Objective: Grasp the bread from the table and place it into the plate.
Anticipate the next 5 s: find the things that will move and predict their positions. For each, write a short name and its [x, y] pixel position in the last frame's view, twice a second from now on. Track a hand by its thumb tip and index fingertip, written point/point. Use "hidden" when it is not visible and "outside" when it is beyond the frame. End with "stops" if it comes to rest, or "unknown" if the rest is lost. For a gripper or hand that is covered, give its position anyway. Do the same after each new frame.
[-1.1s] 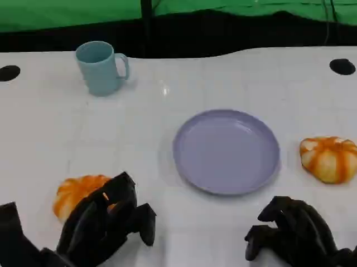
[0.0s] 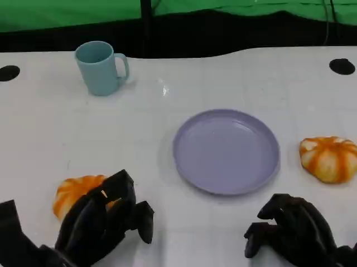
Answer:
orange striped bread roll: [87, 201] [87, 201] [87, 201] [87, 201] [89, 199] [92, 195] [95, 190] [103, 176] [127, 146] [166, 133] [207, 126]
left black robot hand: [148, 243]/[133, 192] [130, 223]/[145, 184] [110, 226]/[128, 164] [91, 226]/[108, 161] [90, 227]/[107, 172] [95, 219]/[108, 175] [101, 209]/[107, 170] [112, 192]/[116, 156] [136, 165]/[140, 126] [173, 153]/[177, 113] [210, 146]/[219, 106]

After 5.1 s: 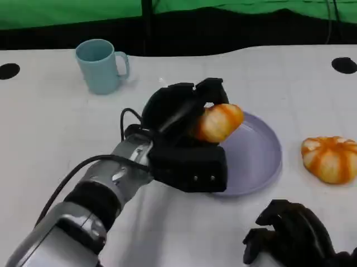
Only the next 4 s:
orange striped bread roll: [215, 124] [224, 139] [226, 150] [224, 158] [221, 165] stops
left black robot hand: [218, 145]/[228, 105] [224, 153]/[238, 121] [219, 159]/[237, 123] [208, 164]/[228, 117] [195, 168]/[216, 117] [175, 175]/[188, 146] [157, 222]/[146, 186] [151, 243]/[133, 201] [152, 247]/[134, 203]

